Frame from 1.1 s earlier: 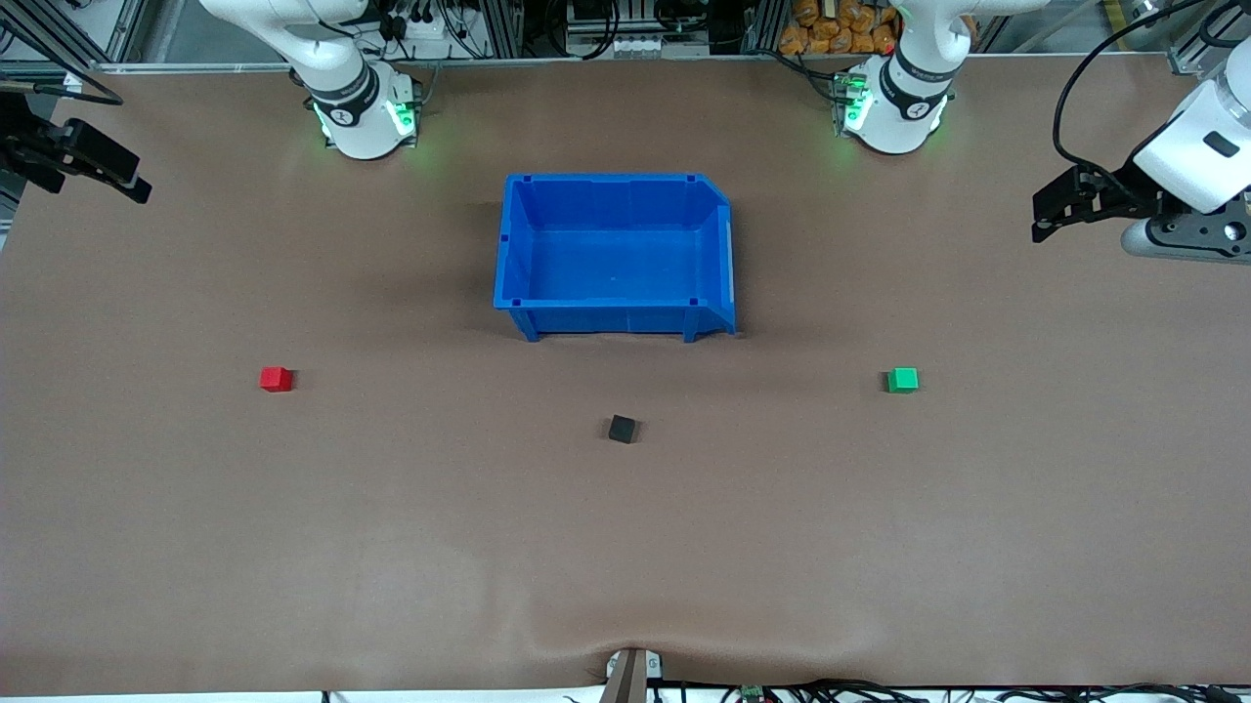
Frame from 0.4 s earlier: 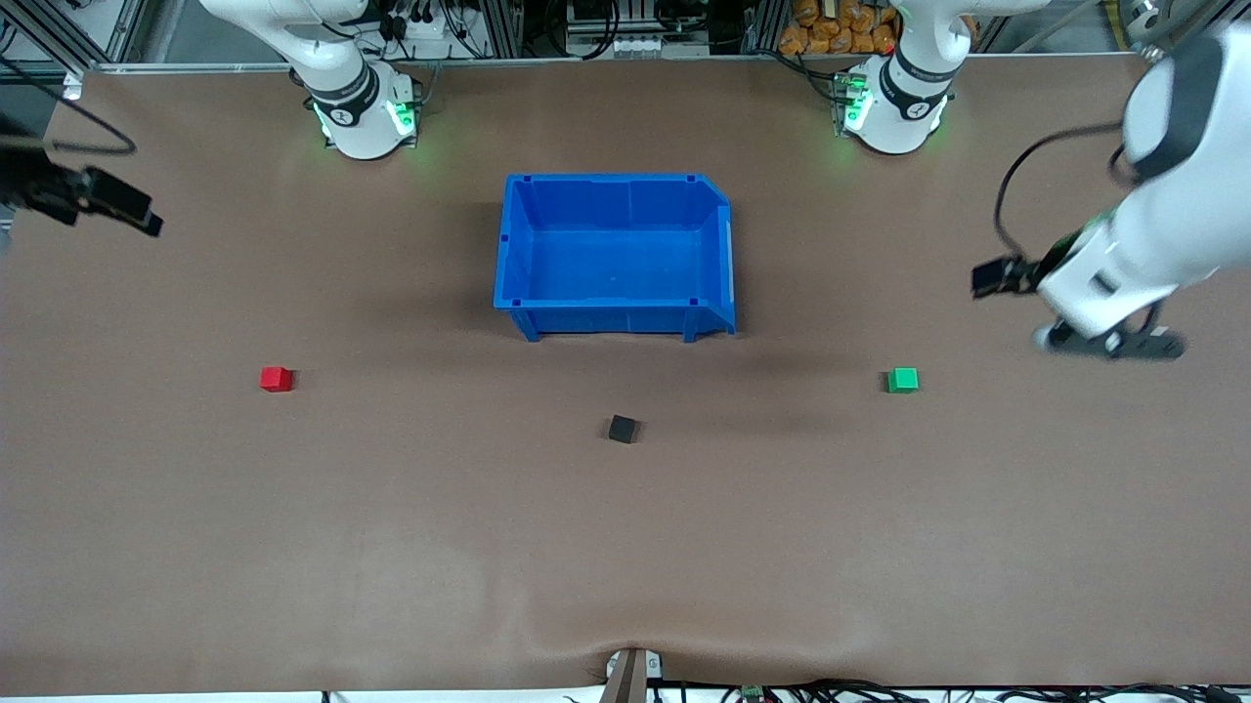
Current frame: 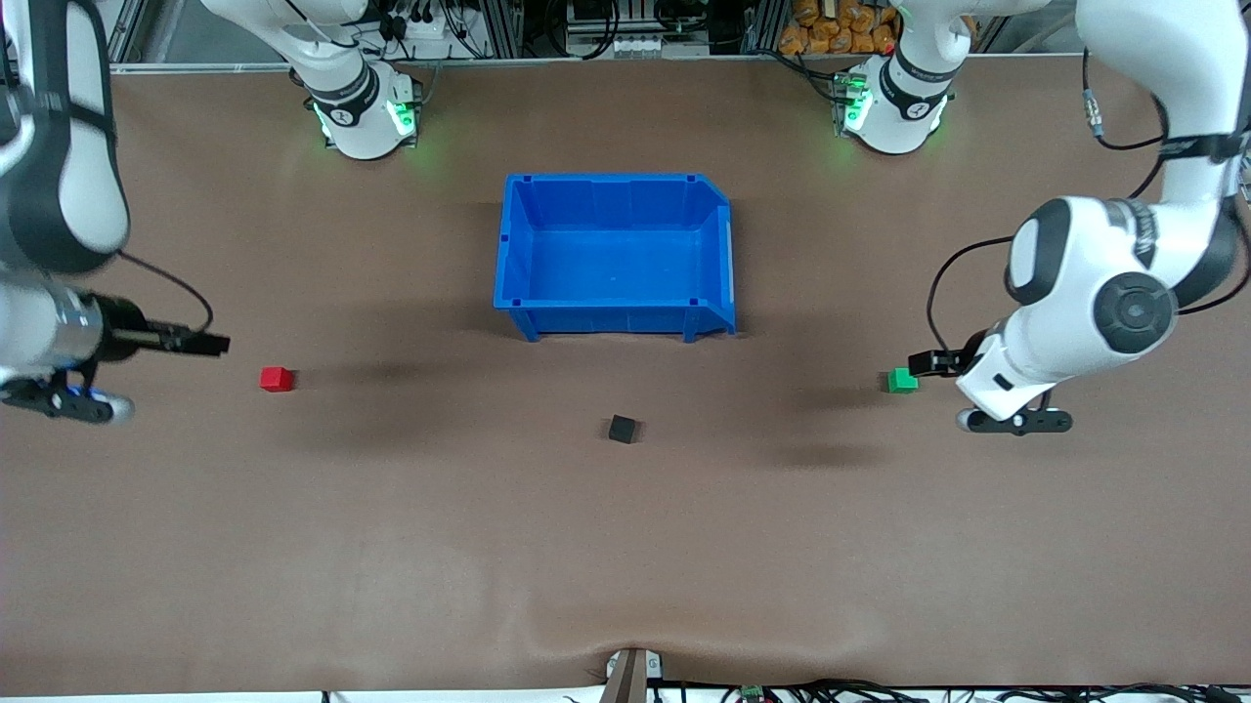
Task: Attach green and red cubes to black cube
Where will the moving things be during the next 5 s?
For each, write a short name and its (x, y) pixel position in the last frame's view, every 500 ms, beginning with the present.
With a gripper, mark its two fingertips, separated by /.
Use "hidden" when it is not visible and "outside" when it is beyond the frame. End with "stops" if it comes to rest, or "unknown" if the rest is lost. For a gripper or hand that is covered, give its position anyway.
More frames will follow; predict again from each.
red cube: (278, 379) (278, 379) (278, 379) (280, 375) (321, 368) (428, 385) (506, 408) (566, 422) (597, 417) stops
green cube: (901, 379) hidden (901, 379) hidden hidden (808, 437) (733, 440) (673, 438) (648, 434) stops
robot's left gripper: (923, 374)/(984, 373) (888, 394)/(940, 391) (877, 393)/(927, 390) (893, 386)/(917, 384) (895, 424)/(913, 413) (805, 451)/(815, 431) (704, 441)/(712, 421) (668, 447)/(674, 428) (652, 443)/(658, 423) (646, 445)/(654, 418) (643, 459)/(656, 412)
robot's right gripper: (162, 327)/(224, 340) (197, 370)/(249, 381) (240, 375)/(283, 381) (264, 381)/(284, 383) (304, 362)/(323, 371) (422, 378)/(434, 398) (534, 408)/(538, 430) (573, 415)/(574, 437) (597, 404)/(598, 426) (601, 409)/(600, 434) (593, 404)/(591, 455)

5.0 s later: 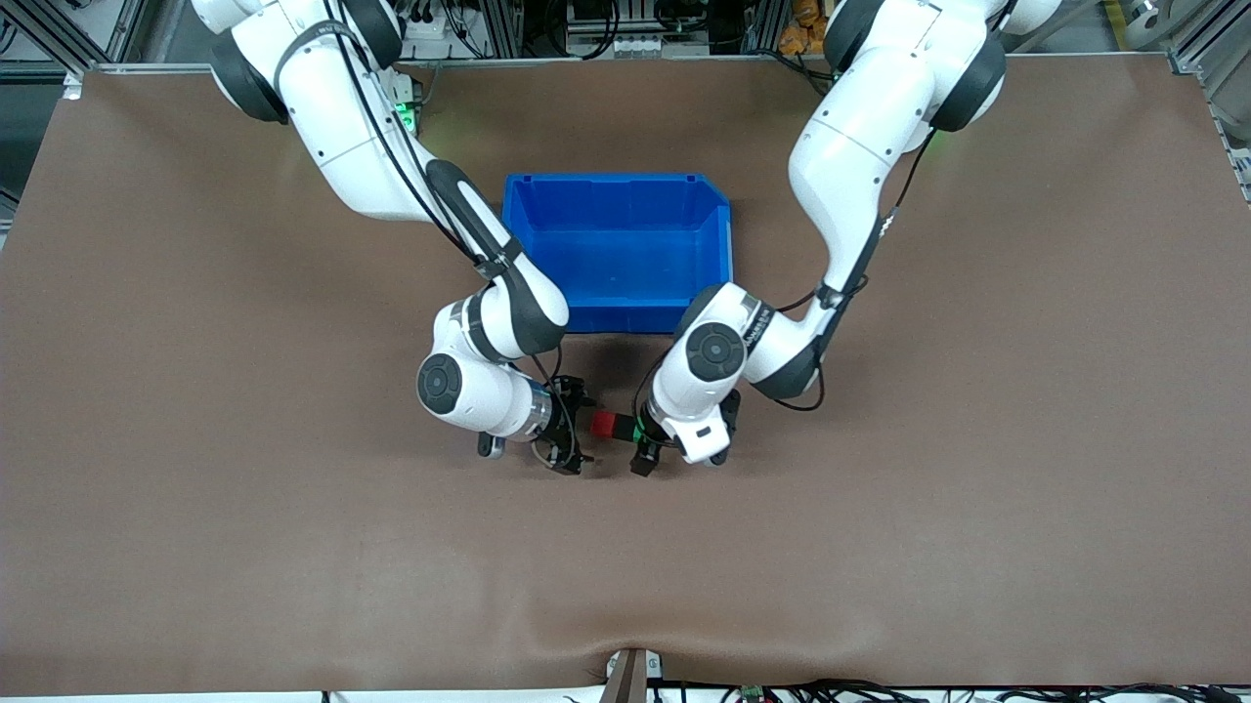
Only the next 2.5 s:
robot's left gripper: (643, 460)/(657, 413) (748, 504)/(757, 446) (911, 473)/(941, 414) (1066, 342)/(1127, 307) (1045, 248)/(1131, 243) (1046, 239)/(1134, 242)
robot's right gripper: (592, 404)/(591, 456) (479, 412)/(488, 468) (309, 361)/(347, 412) (146, 302)/(204, 332) (95, 231)/(163, 249) (104, 220)/(174, 236)

